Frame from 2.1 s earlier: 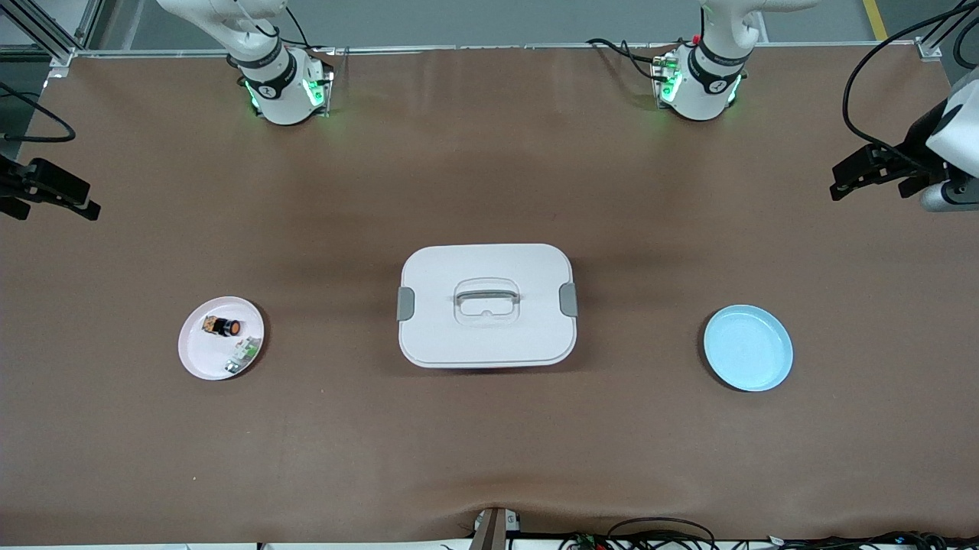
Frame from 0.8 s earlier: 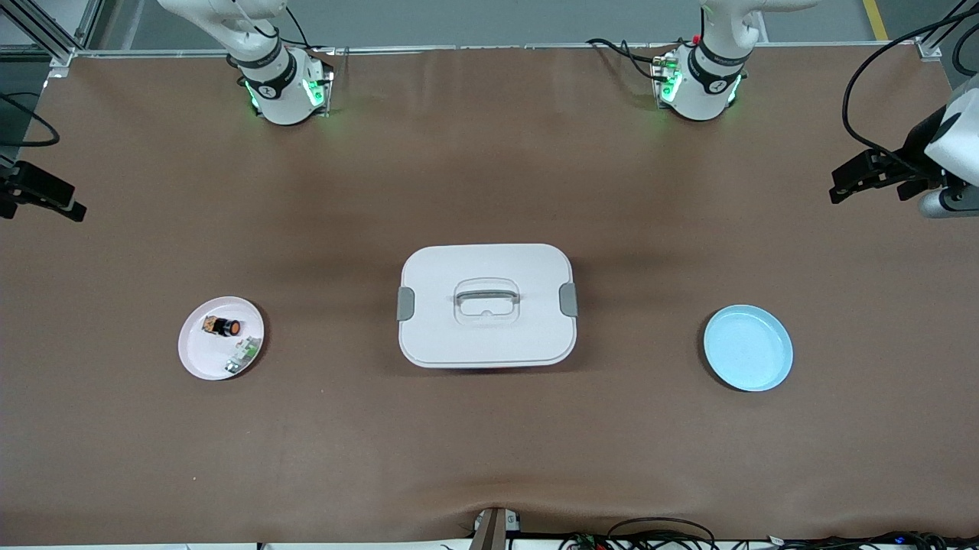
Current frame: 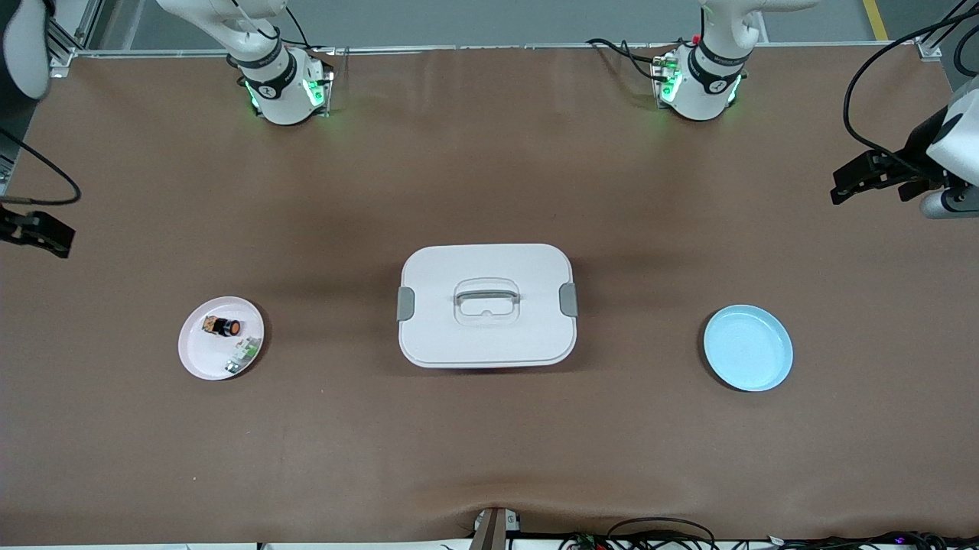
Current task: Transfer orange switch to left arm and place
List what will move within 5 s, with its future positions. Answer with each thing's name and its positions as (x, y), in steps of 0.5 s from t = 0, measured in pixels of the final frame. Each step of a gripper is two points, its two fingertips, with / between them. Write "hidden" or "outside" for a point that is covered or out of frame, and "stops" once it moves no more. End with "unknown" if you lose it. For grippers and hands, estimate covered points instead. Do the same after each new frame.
robot's right gripper: outside/(64, 252) (17, 268)/(88, 275) (86, 290)/(137, 298) (136, 297)/(179, 305) (167, 301)/(207, 309) (185, 312)/(222, 320) (194, 318)/(230, 326) (202, 320)/(238, 328) (202, 321)/(237, 329) (208, 323)/(235, 329) (211, 319)/(236, 327)

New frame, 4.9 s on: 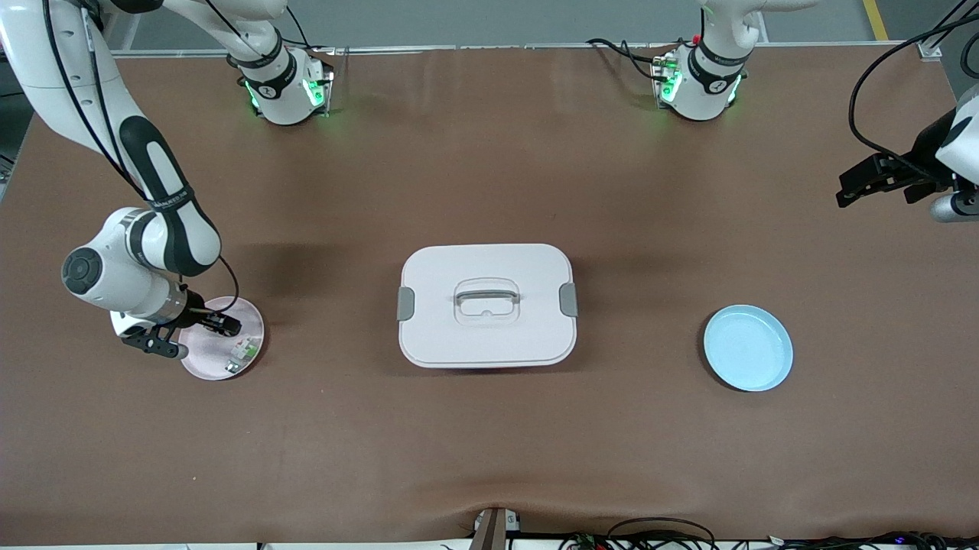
orange and black switch: (220, 325) (216, 316) (231, 299) (255, 286) (296, 276) (336, 267) (370, 259) (403, 251) (424, 248) (430, 247) (434, 246)
robot's left gripper: (841, 202)/(903, 198) (841, 202)/(903, 199) (844, 202)/(906, 198) (816, 193)/(863, 194) (751, 184)/(779, 193) (648, 215)/(674, 220) (546, 231)/(572, 229) (485, 217)/(512, 213) (453, 209)/(481, 208) (426, 212)/(454, 211) (419, 225)/(446, 222)
robot's right gripper: (210, 321)/(235, 328) (205, 304)/(228, 318) (228, 284)/(246, 307) (249, 266)/(261, 300) (294, 253)/(305, 293) (341, 242)/(350, 283) (367, 235)/(377, 276) (401, 229)/(410, 269) (427, 224)/(437, 264) stops

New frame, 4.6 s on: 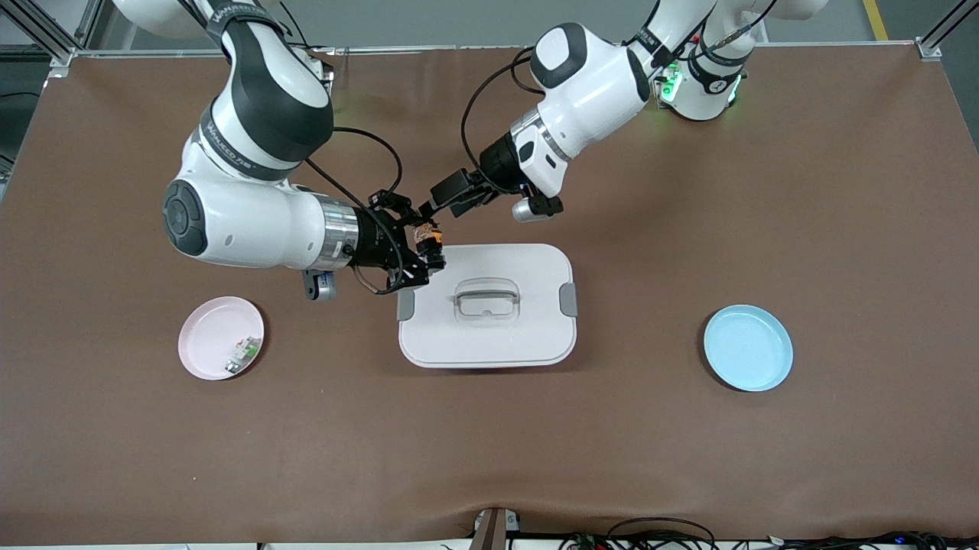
orange and black switch: (430, 247) (435, 245) (439, 244) (441, 244) (442, 244) (442, 244) (445, 244) (470, 237) (511, 223) (624, 228) (732, 249)
robot's left gripper: (422, 215)/(450, 213) (420, 231)/(447, 227) (427, 243)/(452, 237) (426, 244)/(448, 239) (428, 245)/(439, 243) (428, 246)/(439, 243) (430, 247)/(440, 244) (451, 244)/(461, 241) (497, 226)/(508, 226) (610, 229)/(625, 230) (725, 250)/(742, 249)
robot's right gripper: (430, 226)/(439, 265) (432, 226)/(442, 265) (445, 216)/(456, 254) (444, 218)/(455, 256) (445, 219)/(455, 257) (445, 219)/(455, 257) (440, 215)/(453, 266) (418, 228)/(431, 279) (338, 232)/(362, 279) (239, 240)/(274, 273) (165, 252)/(216, 263)

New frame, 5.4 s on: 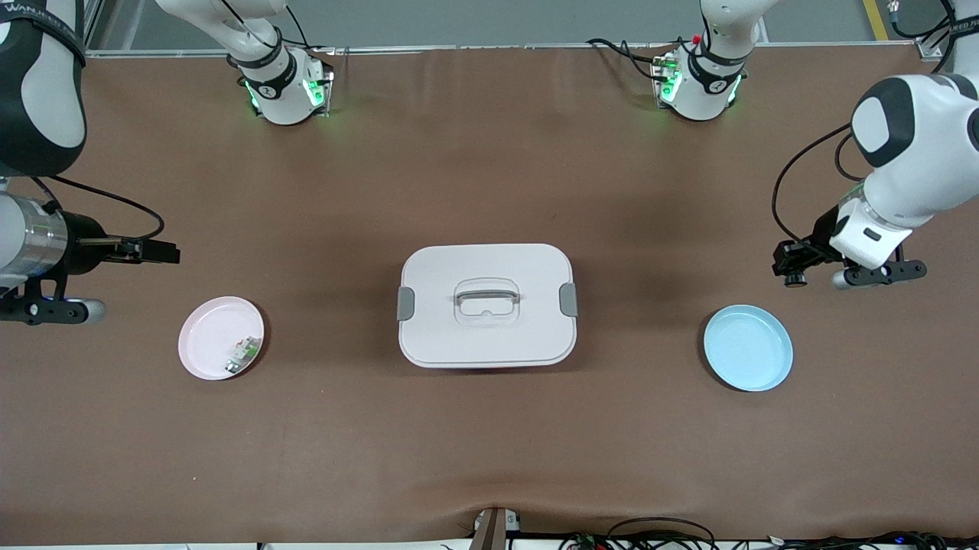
orange and black switch: (791, 269) (804, 293) (807, 322) (797, 337) (775, 345) (761, 349) (751, 353) (746, 354) stops
robot's left gripper: (776, 273)/(793, 271) (793, 298)/(810, 296) (798, 330)/(814, 325) (782, 350)/(792, 339) (766, 353)/(770, 339) (751, 362)/(752, 347) (743, 365)/(743, 350) (743, 366)/(743, 351) (750, 383)/(749, 345) (769, 388)/(777, 350) (778, 369)/(810, 344)
robot's right gripper: (118, 254)/(175, 256) (98, 257)/(160, 257) (48, 237)/(113, 242) (39, 228)/(102, 235) (31, 214)/(94, 222) (25, 210)/(86, 220) (26, 206)/(86, 216) (29, 203)/(89, 212) (50, 205)/(112, 210) (40, 205)/(102, 211) (40, 207)/(102, 213)

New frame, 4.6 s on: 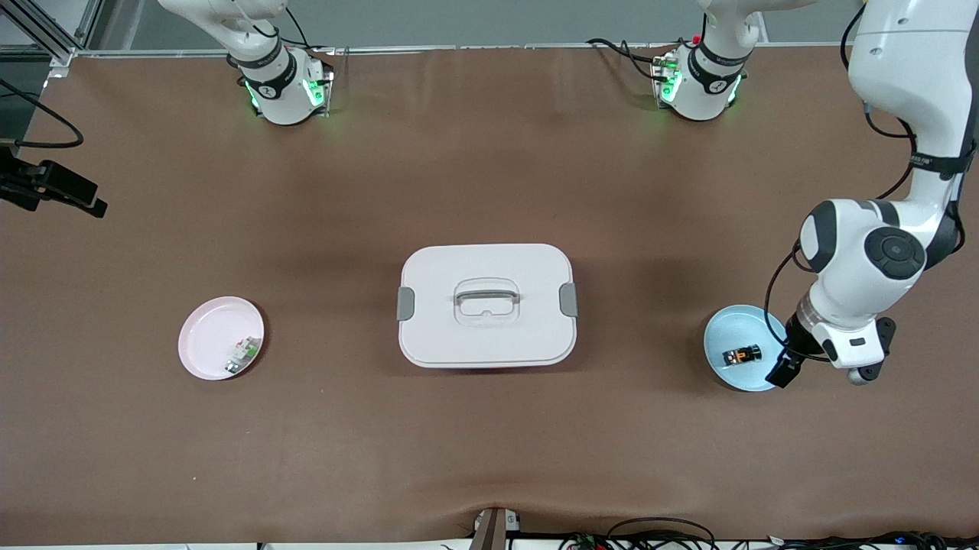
robot's left gripper: (771, 382)/(787, 347) (778, 360)/(816, 341) (798, 326)/(849, 317) (821, 296)/(879, 291) (824, 260)/(885, 257) (842, 227)/(904, 227) (853, 193)/(918, 192) (838, 182)/(900, 181) (862, 214)/(928, 214) (845, 229)/(910, 231) (855, 227)/(920, 227)

